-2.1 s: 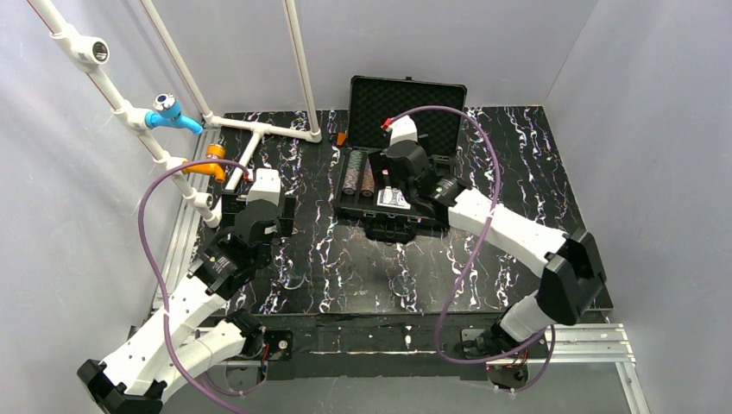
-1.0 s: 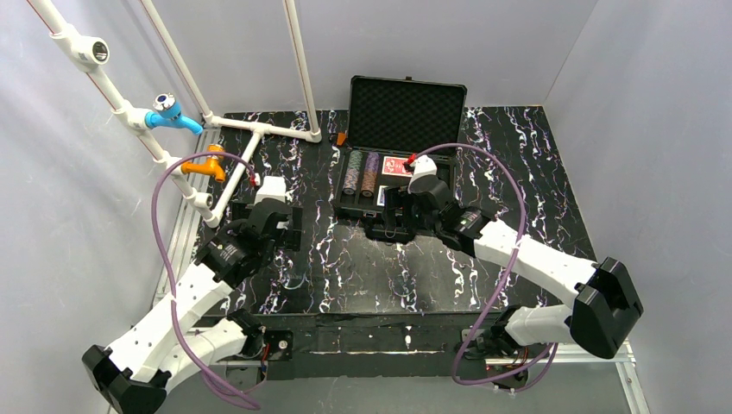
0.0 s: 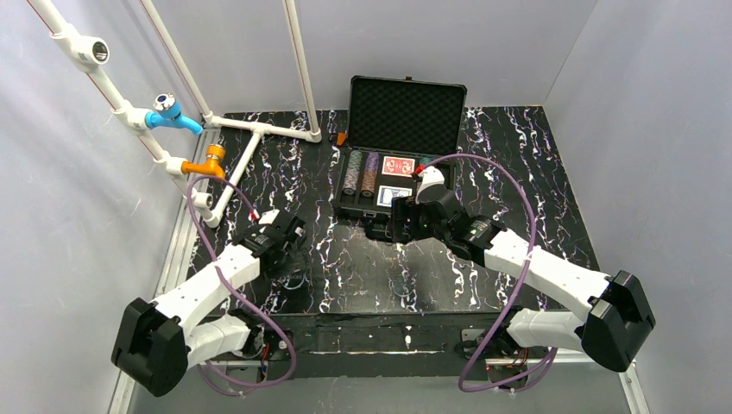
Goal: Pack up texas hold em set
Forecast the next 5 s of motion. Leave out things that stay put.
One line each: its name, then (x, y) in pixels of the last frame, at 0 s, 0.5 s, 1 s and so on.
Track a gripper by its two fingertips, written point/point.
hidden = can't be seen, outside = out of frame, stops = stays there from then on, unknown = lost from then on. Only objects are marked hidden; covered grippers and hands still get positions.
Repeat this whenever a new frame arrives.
clear round dealer button: (293, 278) (293, 278) (293, 278) (293, 278) (294, 277) (300, 267) (309, 245) (322, 226) (338, 207) (363, 184) (382, 176)
left gripper: (276, 280)/(305, 270) (280, 285)/(305, 273) (281, 285)/(305, 273) (282, 284)/(305, 272) (283, 283)/(307, 272) (289, 269)/(313, 262) (297, 240)/(322, 240) (309, 221)/(334, 221) (326, 202)/(349, 201) (352, 179)/(375, 179) (371, 172)/(393, 172)
right gripper: (396, 240)/(412, 240) (396, 241)/(412, 240) (396, 241)/(412, 240) (396, 241)/(412, 240) (397, 243)/(413, 241) (399, 245)/(416, 244) (402, 247)/(419, 245) (410, 247)/(428, 246) (418, 246)/(437, 247) (420, 239)/(441, 241) (424, 237)/(444, 241)

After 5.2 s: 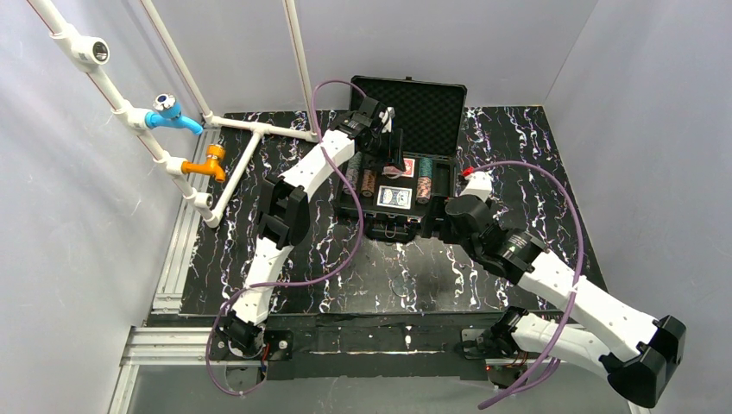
left gripper: (380, 168)/(403, 169) (384, 163)/(406, 164) (384, 164)/(407, 165) (384, 163)/(408, 164) (382, 163)/(409, 165) (375, 170)/(403, 173) (353, 179)/(380, 186) (327, 183)/(352, 191) (313, 186)/(338, 193) stops
right gripper: (426, 237)/(446, 241) (428, 238)/(449, 243) (430, 239)/(450, 245) (430, 239)/(451, 245) (430, 239)/(451, 246) (431, 240)/(451, 246) (430, 243)/(450, 248) (424, 249)/(445, 252) (415, 259)/(436, 261) (405, 271)/(425, 269) (398, 275)/(420, 274)

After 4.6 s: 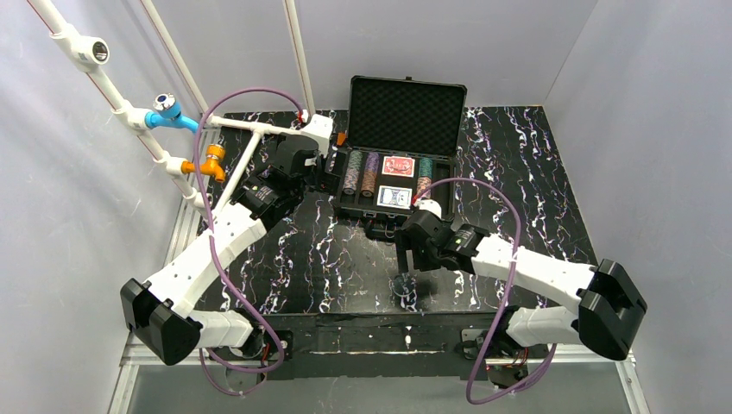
clear round dealer button: (400, 285) (400, 285) (400, 285) (400, 285) (399, 287) hidden hidden (392, 194) stops
right gripper: (403, 272)/(423, 270) (397, 275)/(419, 274) (393, 281)/(418, 279) (387, 291)/(415, 289) (387, 289)/(412, 288) (376, 267)/(400, 266) (363, 240)/(387, 240) (380, 192)/(403, 191) (382, 194)/(405, 193) (379, 194)/(408, 193) (400, 189)/(424, 188)

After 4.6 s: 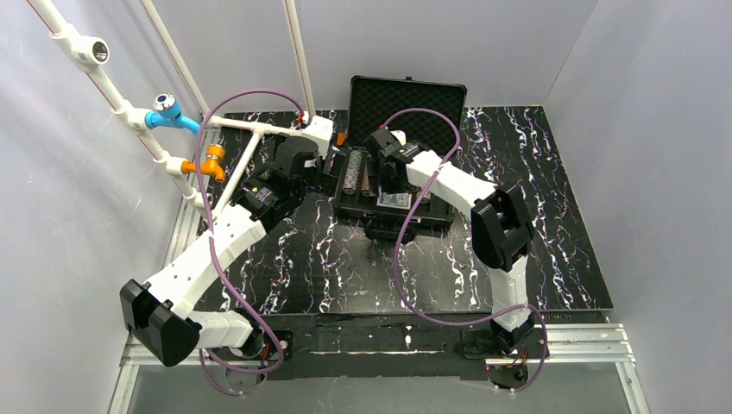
clear round dealer button: hidden hidden hidden (397, 167) (410, 178) (419, 185) stops
clear round dealer button: (393, 198) (393, 198) (393, 198) (393, 198) (399, 208) (403, 215) stops
black poker case: (399, 159) (399, 159) (399, 159) (399, 159) (413, 168) (423, 175) stops
right gripper: (379, 194)/(408, 193) (402, 188)/(426, 188) (426, 181)/(443, 182) (449, 175)/(460, 177) (456, 197)/(471, 203) (461, 200)/(478, 208) (477, 138)/(495, 148) (496, 111)/(511, 121) (496, 122)/(509, 134) (513, 137)/(523, 150) (521, 141)/(528, 153)

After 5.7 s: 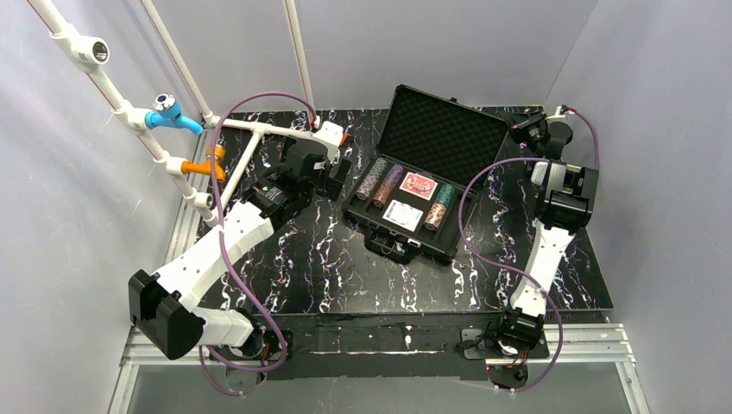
black poker case: (423, 175) (423, 175) (422, 174) (421, 176) (419, 180) (415, 191) (408, 205) stops
left gripper: (313, 190)/(336, 200) (313, 190)/(336, 200) (312, 189)/(333, 199) (311, 188)/(332, 197) (311, 188)/(332, 197) (311, 188)/(332, 197) (311, 188)/(332, 197) (311, 188)/(332, 198) (317, 198)/(338, 204) (308, 225)/(330, 227) (312, 236)/(334, 237)
right gripper: (507, 121)/(511, 133) (493, 108)/(504, 119) (498, 119)/(505, 131) (490, 121)/(498, 132) (479, 125)/(489, 135) (462, 138)/(473, 148) (448, 162)/(461, 173) (429, 173)/(449, 184) (436, 171)/(456, 179) (433, 171)/(454, 179) (432, 176)/(452, 184)

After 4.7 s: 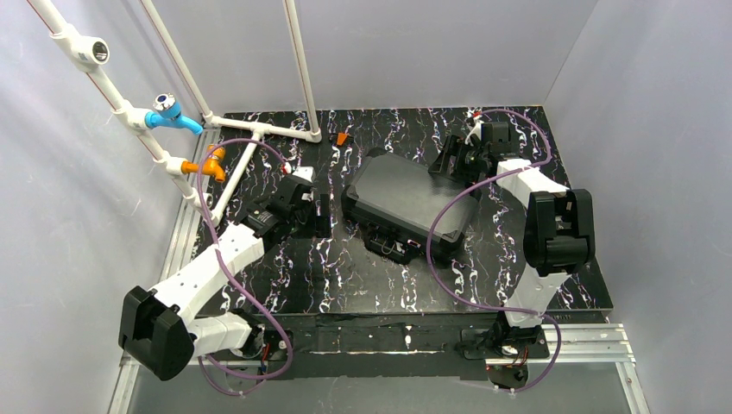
black poker case: (408, 205) (408, 207) (409, 212) (411, 217) stops
left gripper: (303, 236)/(326, 237) (316, 236)/(337, 237) (330, 235)/(348, 236) (341, 229)/(356, 230) (342, 225)/(356, 226) (329, 227)/(345, 229) (320, 244)/(335, 245) (311, 260)/(326, 261) (308, 270)/(322, 270) (310, 273)/(325, 273) (314, 272)/(329, 272)
right gripper: (431, 172)/(452, 180) (432, 178)/(452, 186) (433, 187)/(453, 194) (435, 196)/(457, 203) (437, 202)/(461, 208) (435, 205)/(460, 211) (418, 213)/(440, 218) (401, 222)/(419, 225) (395, 230)/(410, 233) stops

